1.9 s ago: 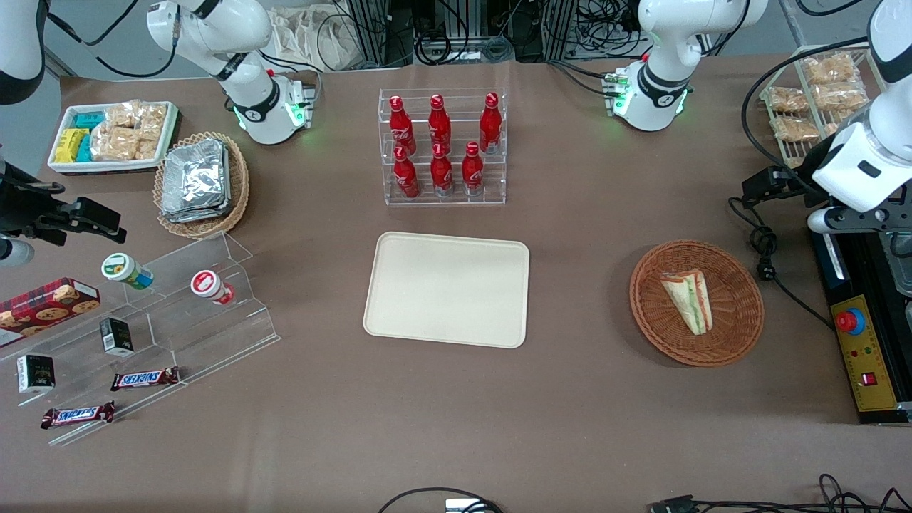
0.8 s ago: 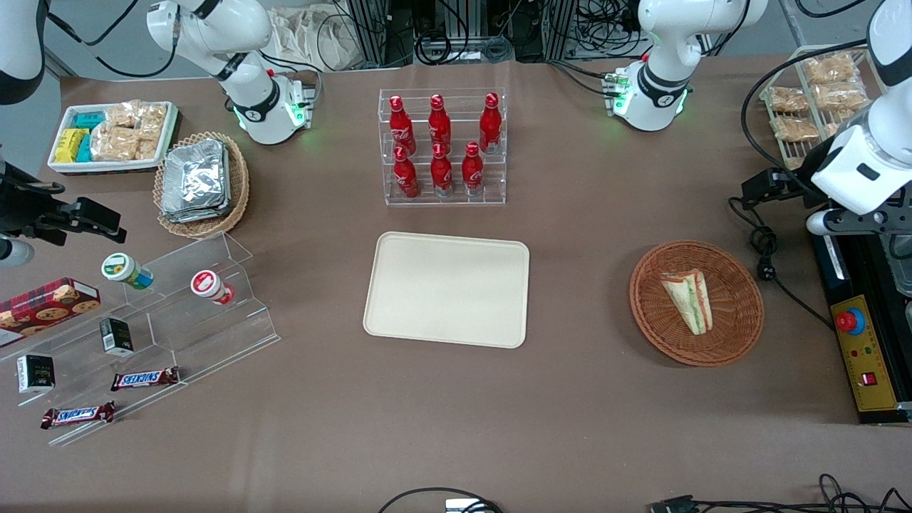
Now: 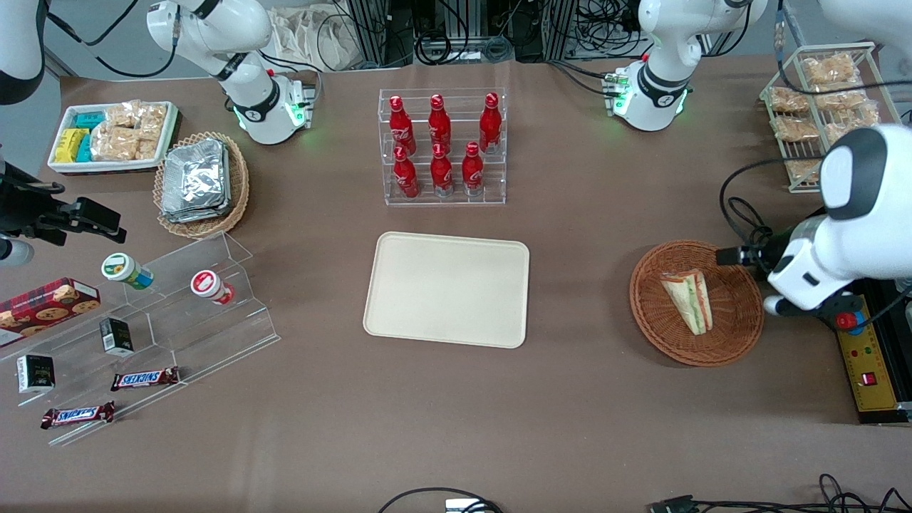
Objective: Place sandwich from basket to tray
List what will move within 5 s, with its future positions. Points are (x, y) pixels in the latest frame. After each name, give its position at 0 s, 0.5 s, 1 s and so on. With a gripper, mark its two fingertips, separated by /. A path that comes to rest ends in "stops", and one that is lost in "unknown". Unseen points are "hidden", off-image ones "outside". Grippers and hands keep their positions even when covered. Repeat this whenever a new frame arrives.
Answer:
wrapped triangular sandwich: (688, 299) (688, 299) (688, 299) (688, 300) (688, 302) (691, 297) (671, 284) (640, 272) hidden hidden hidden
gripper: (719, 259)/(766, 256) (700, 290)/(742, 281) (684, 302)/(722, 290) (673, 301)/(710, 290) (677, 300)/(698, 294) (691, 300)/(698, 298) (675, 282)/(682, 281) (614, 263)/(621, 263) (568, 249)/(575, 249) (539, 249)/(546, 250) (523, 260)/(530, 260)

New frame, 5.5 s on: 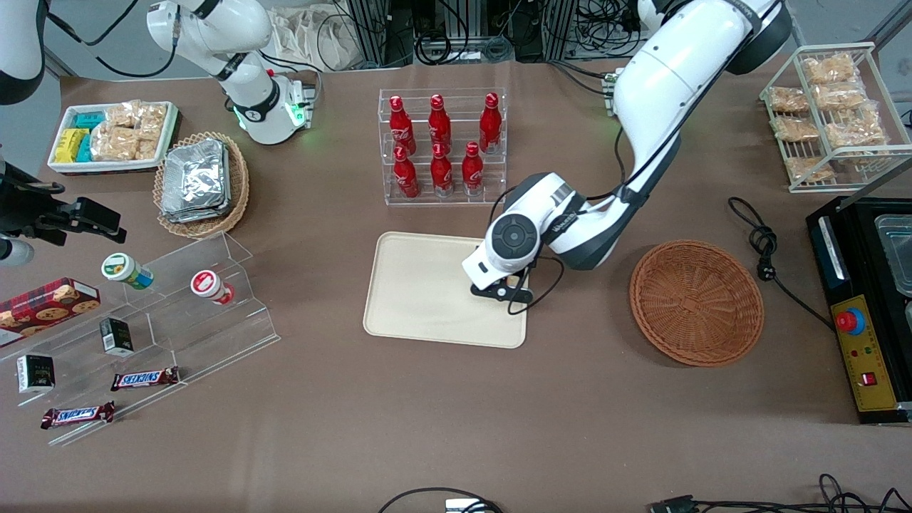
gripper: (501, 261)/(507, 262) (499, 267)/(507, 269) (493, 272)/(527, 276) (543, 264)/(591, 264) (643, 231)/(700, 229) (705, 205)/(766, 207) (710, 195)/(769, 196) (719, 189)/(779, 190) (730, 191)/(789, 190) (726, 191)/(783, 191) (727, 196)/(785, 199)

